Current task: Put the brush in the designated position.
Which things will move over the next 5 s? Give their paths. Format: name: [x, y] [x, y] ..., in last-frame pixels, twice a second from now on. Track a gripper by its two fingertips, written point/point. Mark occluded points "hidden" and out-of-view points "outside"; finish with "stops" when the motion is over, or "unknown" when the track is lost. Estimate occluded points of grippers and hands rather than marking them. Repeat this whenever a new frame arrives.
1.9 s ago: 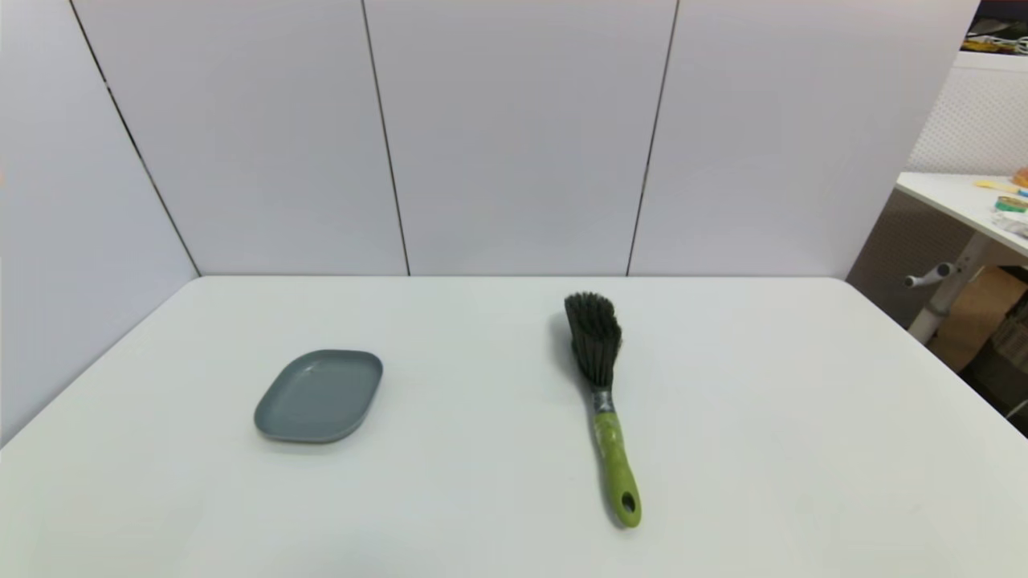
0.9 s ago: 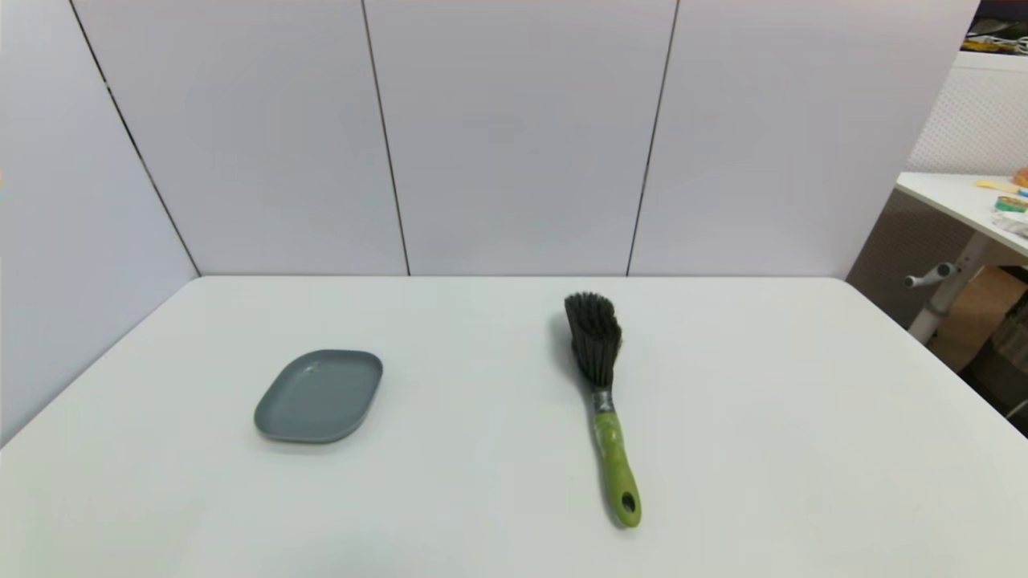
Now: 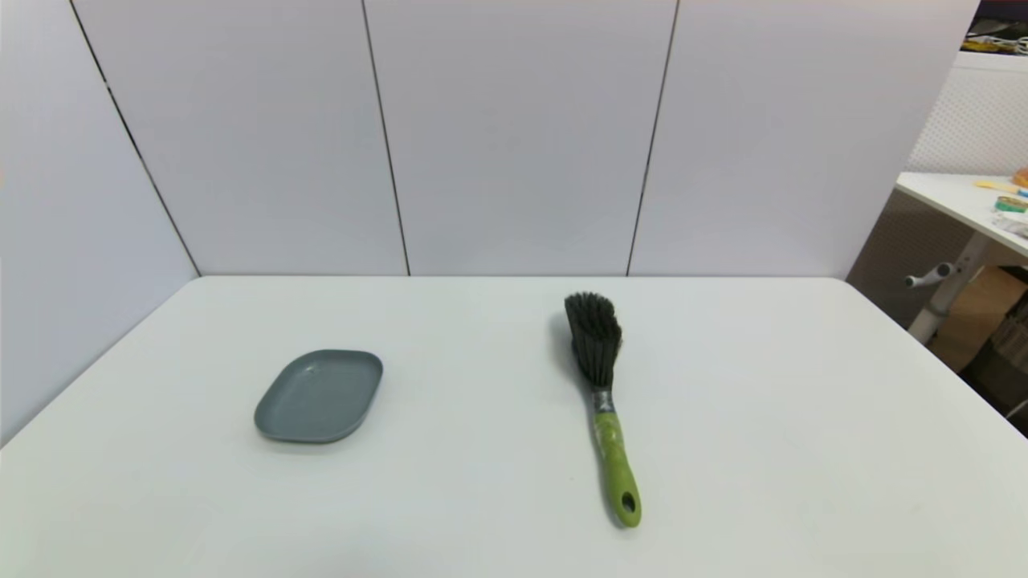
robot's left gripper: outside outside/[87, 500] [178, 294]/[259, 364] [366, 280]/[450, 334] [456, 365]/[562, 400] [503, 398]/[608, 420] [564, 401]/[663, 412] [567, 403]/[655, 412] [548, 394]/[627, 403] [541, 386]/[617, 394] [544, 385]/[619, 392]

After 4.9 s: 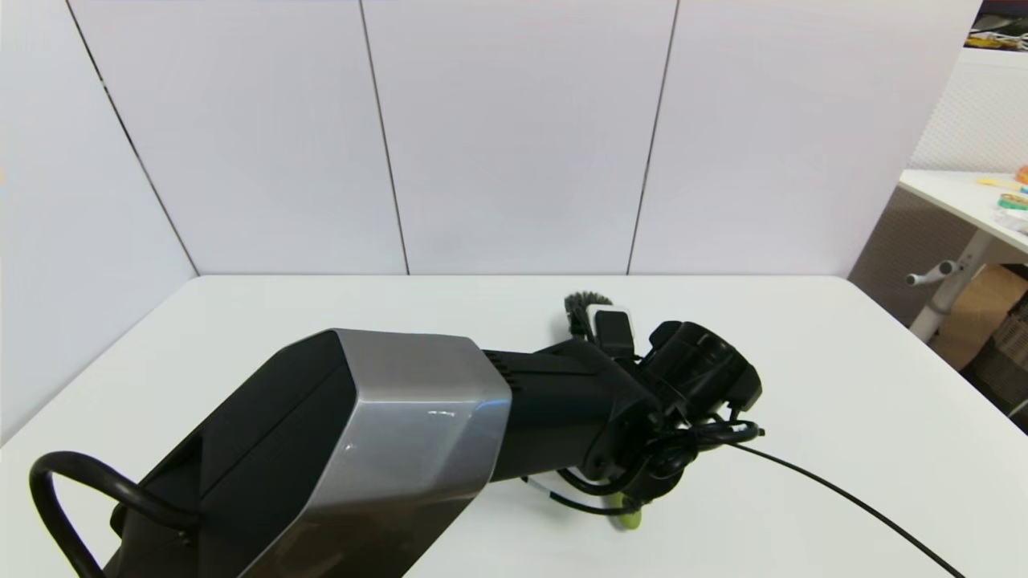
green-handled brush with black bristles: [602, 403] [602, 403] [591, 403] [586, 392] [554, 348] [486, 339] [400, 354] [314, 395] [290, 407] [288, 404] [286, 414]
robot's left gripper: [545, 385]/[620, 392] [543, 386]/[617, 393] [565, 391]/[597, 394] [574, 382]/[589, 383] [552, 338]/[569, 338] [485, 312]/[503, 310] [390, 328]/[408, 320] [296, 379]/[318, 368] [272, 386]/[293, 374] [268, 384]/[289, 372] [257, 399]/[277, 384]

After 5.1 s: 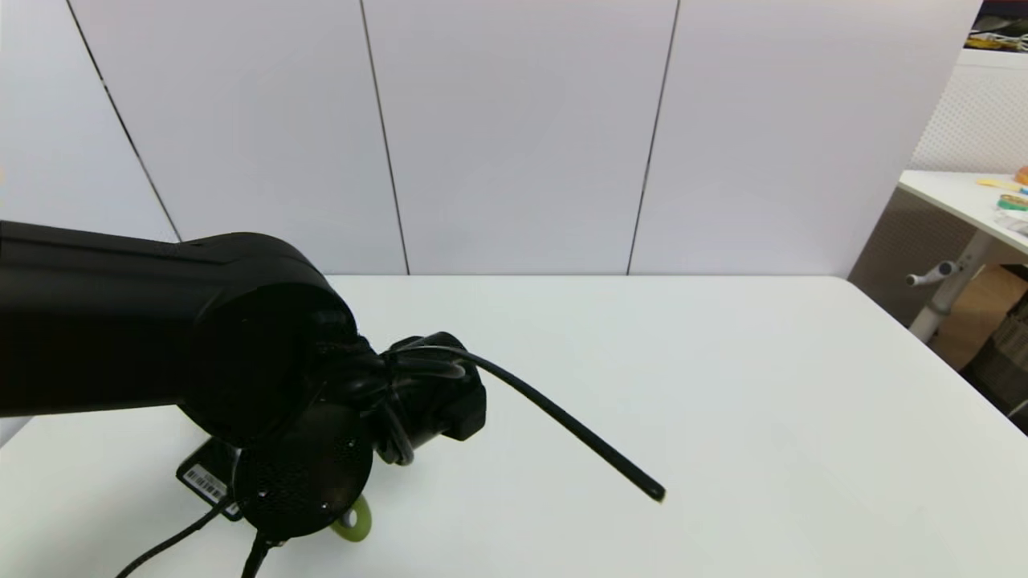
green-handled brush with black bristles: [286, 419] [289, 435] [288, 453] [259, 448] [223, 447] [201, 455] [205, 457] [207, 459] [209, 461] [210, 459] [227, 468]
robot's left gripper: [258, 404]/[278, 388] [271, 421]/[288, 404] [275, 437]/[292, 421] [260, 437]/[276, 421] [239, 438]/[254, 421] [214, 453]/[230, 435] [221, 453]/[235, 436] [223, 460]/[238, 443] [223, 467]/[237, 449] [225, 464]/[239, 447] [215, 478]/[254, 431]

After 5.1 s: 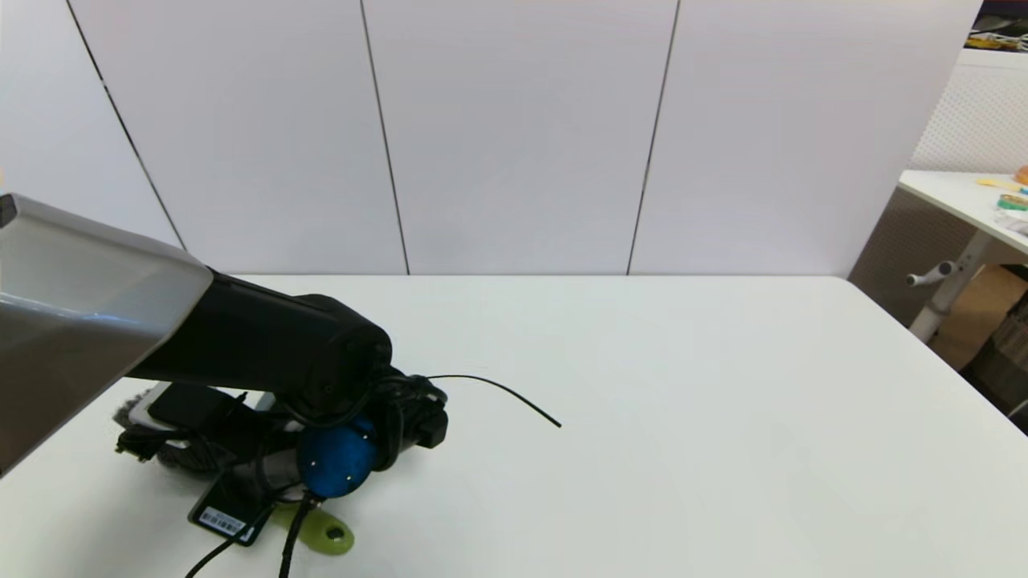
robot's left gripper: [213, 481]/[256, 429] [228, 473]/[288, 399] [248, 429]/[324, 355] [248, 384]/[345, 328] [259, 335]/[365, 303] [284, 282]/[390, 279] [325, 242]/[420, 268] [360, 236]/[444, 275] [403, 250]/[475, 295] [447, 262]/[512, 306] [492, 226]/[559, 262]

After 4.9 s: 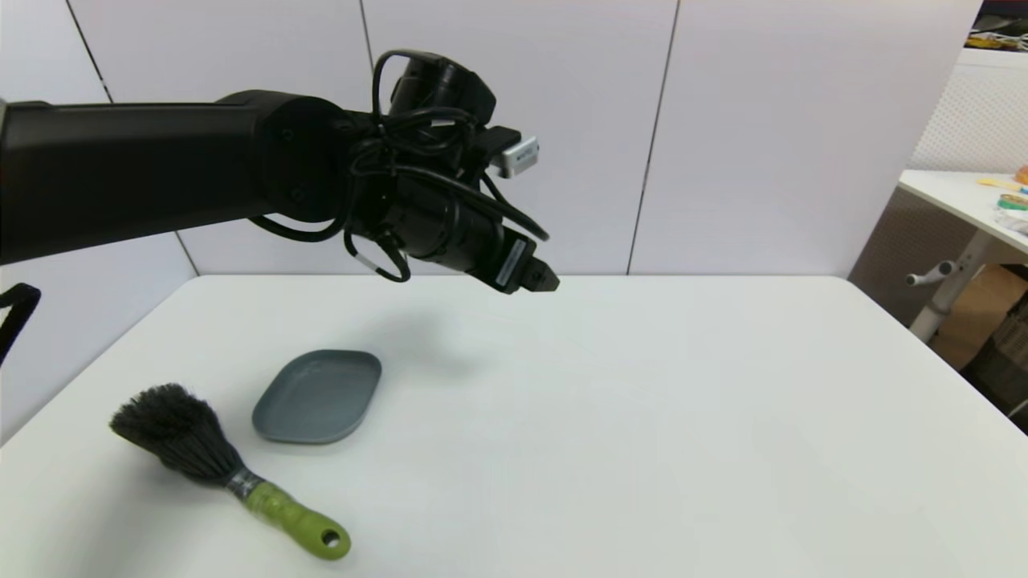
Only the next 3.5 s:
robot's left gripper: [484, 244]/[549, 281] [484, 189]/[555, 221] [339, 170]/[423, 205] [27, 253]/[150, 296] outside outside outside outside

